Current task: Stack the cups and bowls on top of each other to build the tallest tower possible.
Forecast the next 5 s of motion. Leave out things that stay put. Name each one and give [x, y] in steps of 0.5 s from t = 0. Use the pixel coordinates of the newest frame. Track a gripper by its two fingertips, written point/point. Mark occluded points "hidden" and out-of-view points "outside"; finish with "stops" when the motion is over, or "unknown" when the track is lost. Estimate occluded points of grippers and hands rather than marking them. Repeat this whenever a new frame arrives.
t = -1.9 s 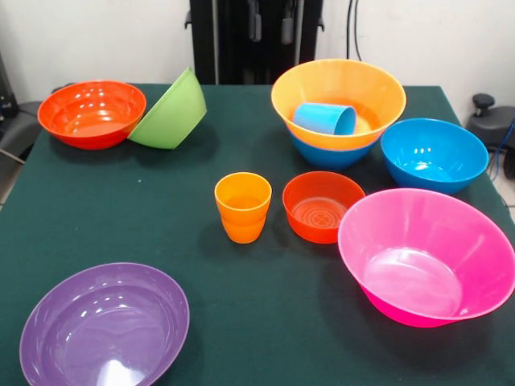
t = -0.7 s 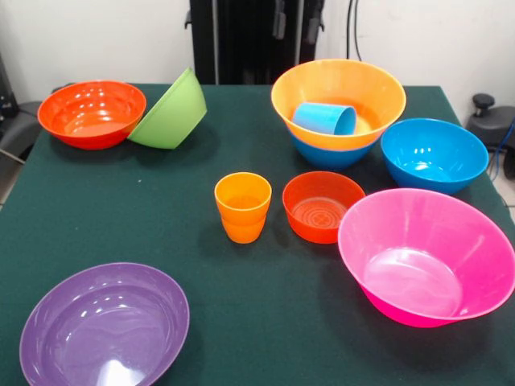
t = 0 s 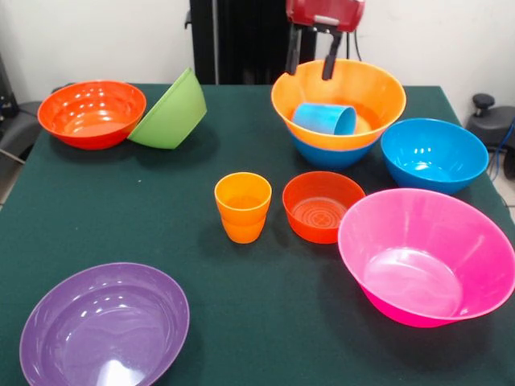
gripper: [328, 81]/[302, 77] [345, 86]/[318, 81] [325, 91]/[300, 83] [317, 95]/[293, 86] [332, 95]/[307, 86] [355, 109]/[328, 99] [350, 121]/[324, 109] [333, 120]/[308, 107] [326, 118]/[302, 105] stops

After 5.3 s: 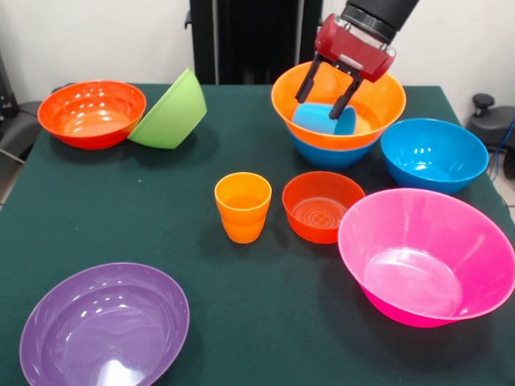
light blue cup: [325, 120] [325, 120] [325, 120] [325, 119] [327, 118] [327, 116] [325, 114] [323, 111] [319, 104] [334, 103] [346, 115]
large orange bowl: [338, 104] [338, 104] [338, 104] [338, 104] [338, 104] [338, 104] [338, 104] [337, 104] [330, 103] [325, 103] [323, 103]
blue bowl: [332, 136] [332, 136] [332, 136] [332, 136] [332, 136] [332, 136] [332, 136] [332, 136] [326, 135] [319, 135] [317, 136]
gripper: [331, 117]/[307, 104] [338, 121]/[314, 109] [339, 127]/[316, 116] [344, 128]/[322, 118] [350, 122]/[328, 111] [351, 114]/[330, 103] [335, 109]/[315, 98] [316, 109]/[297, 97] [299, 93]/[298, 93] [313, 95]/[313, 95] [332, 104]/[332, 104]

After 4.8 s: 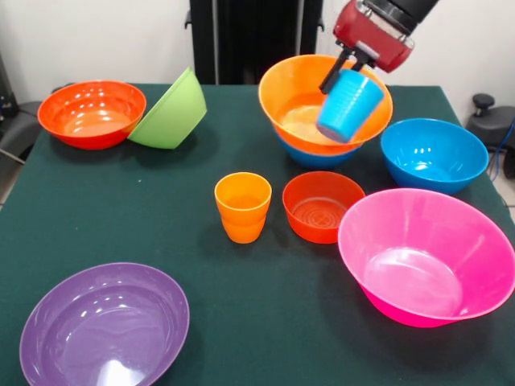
light blue cup: [351, 105] [340, 129] [358, 134] [377, 111] [359, 92] [351, 91] [349, 94] [335, 85] [316, 76] [325, 84] [326, 99]
large orange bowl: [325, 104] [319, 103] [319, 103] [319, 103] [319, 103] [319, 103] [319, 103] [319, 103] [319, 103] [319, 103] [326, 86]
blue bowl: [319, 136] [315, 135] [315, 135] [315, 135] [315, 135] [315, 135] [315, 135] [315, 135] [315, 135] [315, 133] [320, 116]
gripper: [332, 101]/[332, 101] [317, 128]/[317, 128] [341, 131]/[341, 131] [355, 107]/[355, 107] [331, 91]/[331, 91] [329, 93]/[329, 93] [328, 95]/[328, 95] [307, 79]/[307, 79] [298, 75]/[298, 75] [313, 85]/[313, 85] [316, 90]/[316, 90]

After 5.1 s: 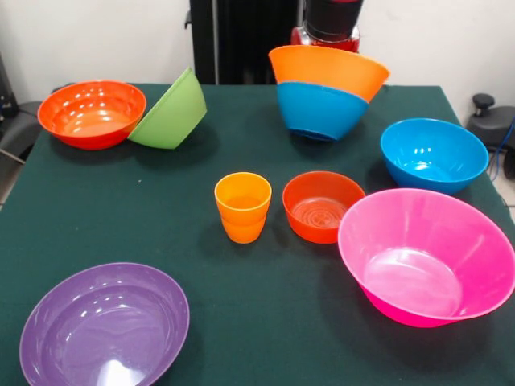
light blue cup: [327, 103] [323, 96] [322, 87] [325, 85] [330, 89] [331, 90] [330, 90] [329, 93] [324, 97] [319, 102] [318, 104]
large orange bowl: [328, 80] [319, 94] [313, 104] stops
blue bowl: [322, 111] [315, 124] [311, 134] stops
gripper: [315, 90]/[315, 90] [307, 89]/[307, 89] [303, 82]/[303, 82] [309, 84]/[309, 84] [311, 88]/[311, 88] [311, 89]/[311, 89] [310, 89]/[310, 89] [310, 92]/[310, 92] [308, 94]/[302, 95] [305, 94]/[280, 96] [308, 79]/[281, 80]

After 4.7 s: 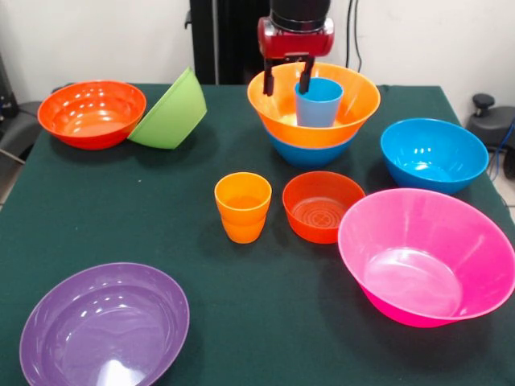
gripper: [302, 94]/[276, 95] [312, 62]/[283, 63] [269, 49]/[237, 51] [215, 90]/[185, 94] [230, 96]/[201, 102] [200, 80]/[169, 85] [195, 81]/[165, 85] [199, 90]/[170, 96] [172, 87]/[144, 92] [175, 88]/[147, 94] [190, 89]/[164, 97]

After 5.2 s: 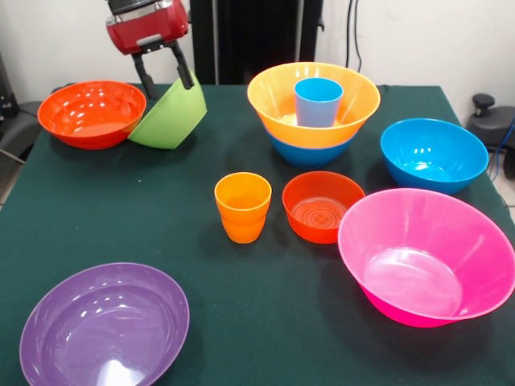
green bowl: [171, 113] [171, 113] [171, 113] [171, 111] [176, 111] [189, 115] [206, 122] stops
gripper: [189, 89]/[164, 97] [187, 88]/[161, 96] [204, 92]/[179, 100] [222, 102]/[198, 110] [213, 99]/[189, 107] [184, 89]/[158, 95] [178, 86]/[152, 92] [203, 89]/[176, 95] [216, 98]/[190, 104] [185, 88]/[157, 91] [187, 109]/[158, 112]

